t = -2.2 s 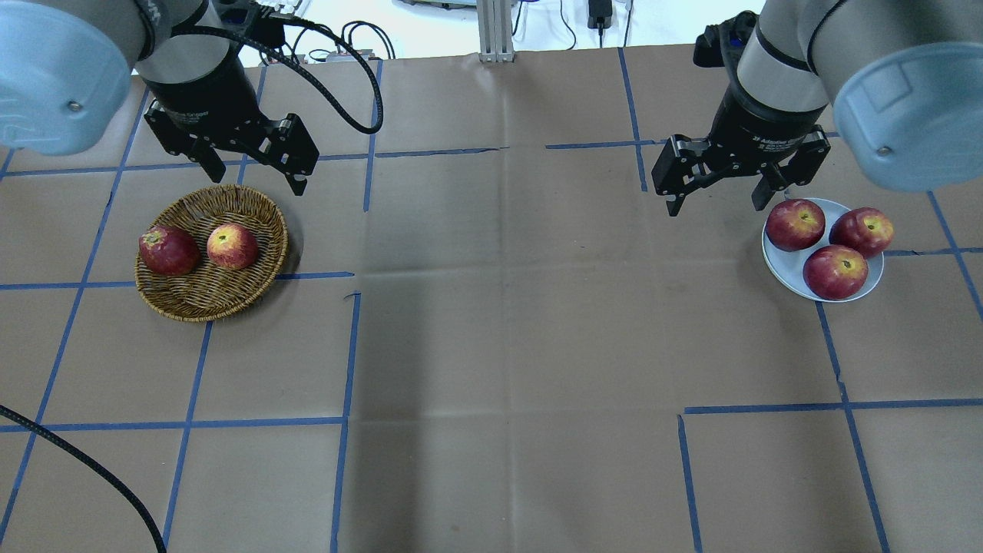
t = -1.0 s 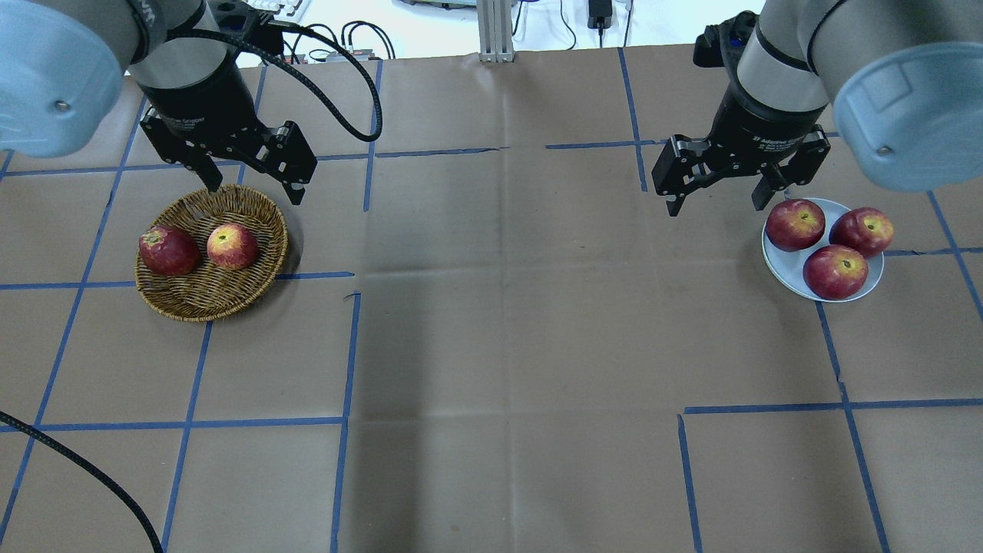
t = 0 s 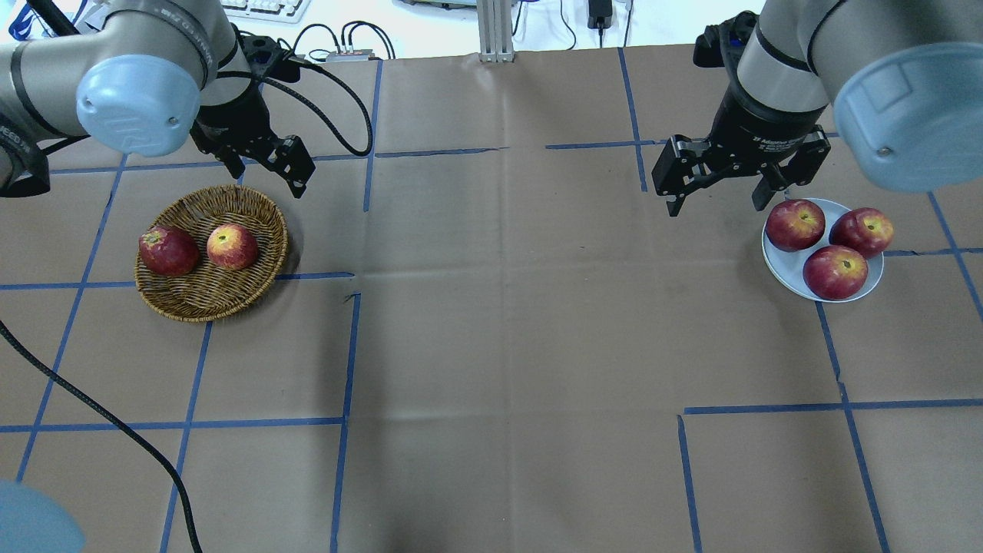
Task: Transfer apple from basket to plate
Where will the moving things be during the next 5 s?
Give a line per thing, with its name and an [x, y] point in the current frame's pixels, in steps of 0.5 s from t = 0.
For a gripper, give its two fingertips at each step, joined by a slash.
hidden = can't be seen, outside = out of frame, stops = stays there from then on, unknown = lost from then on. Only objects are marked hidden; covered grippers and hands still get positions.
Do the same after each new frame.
red-yellow apple: [232, 246] [232, 246] [231, 246] [230, 247] [230, 222] [259, 194] [369, 195] [431, 215] [465, 238] [498, 261] [501, 262]
robot's left gripper: [241, 175]/[298, 192] [200, 194]/[247, 211] [205, 231]/[249, 247] [213, 241]/[254, 256] [215, 231]/[241, 240] [238, 194]/[267, 203] [351, 189]/[383, 192] [444, 215]/[476, 217] [488, 249]/[519, 252] [485, 263]/[516, 265] [471, 249]/[522, 253]

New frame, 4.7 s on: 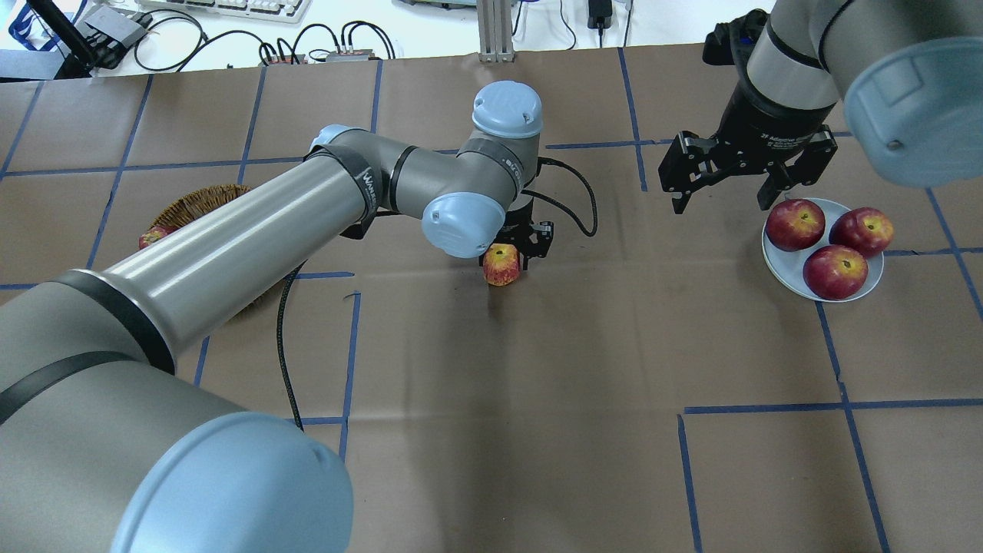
red-yellow apple: [501, 263] [501, 261] [501, 261] [501, 261] [501, 261] [501, 261] [501, 261] [501, 262] [501, 264] [505, 252] [542, 218]
robot's left gripper: [484, 262]/[517, 264] [442, 230]/[499, 234] [290, 187]/[360, 193] [230, 187]/[308, 196] [239, 203]/[315, 212] [238, 204]/[315, 214] [238, 204]/[314, 213] stops
robot's right gripper: [680, 205]/[758, 202] [680, 205]/[758, 202] [680, 206]/[758, 203] [670, 186]/[748, 185] [578, 177]/[651, 177] [501, 198]/[564, 200] [479, 225]/[537, 225] [476, 248]/[531, 247] [479, 260]/[531, 259] [489, 256]/[520, 255] [512, 219]/[546, 219]

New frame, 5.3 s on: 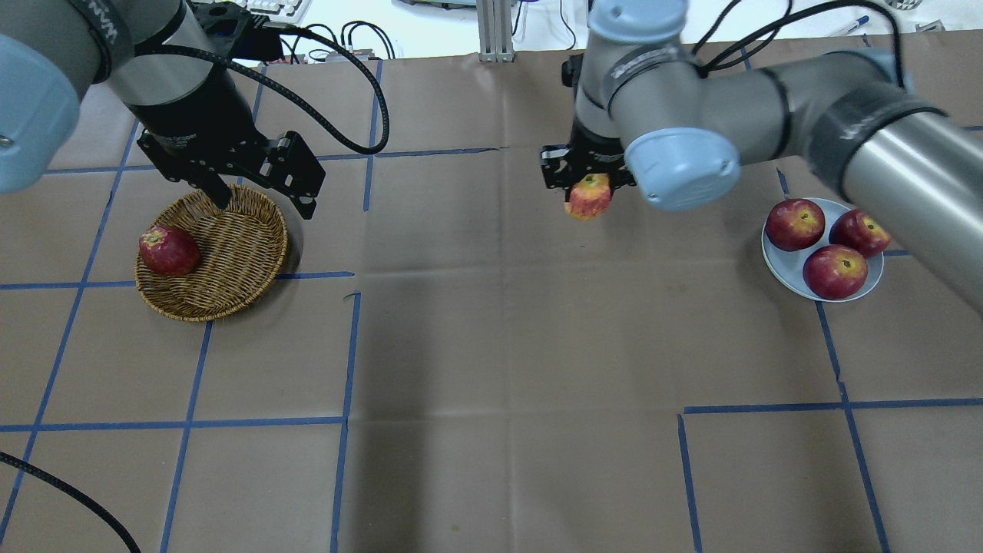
red-yellow apple: [588, 194] [738, 175] [822, 183] [860, 209] [856, 216] [854, 220] stops
robot's right gripper: [567, 195]/[603, 195] [723, 174]/[763, 171] [829, 191]/[867, 187] [838, 211]/[874, 207] [841, 217]/[875, 213] [836, 220]/[870, 216] [831, 218]/[889, 211] [845, 186]/[910, 179] [772, 167]/[848, 163] [690, 194]/[771, 189] [681, 195]/[762, 191]

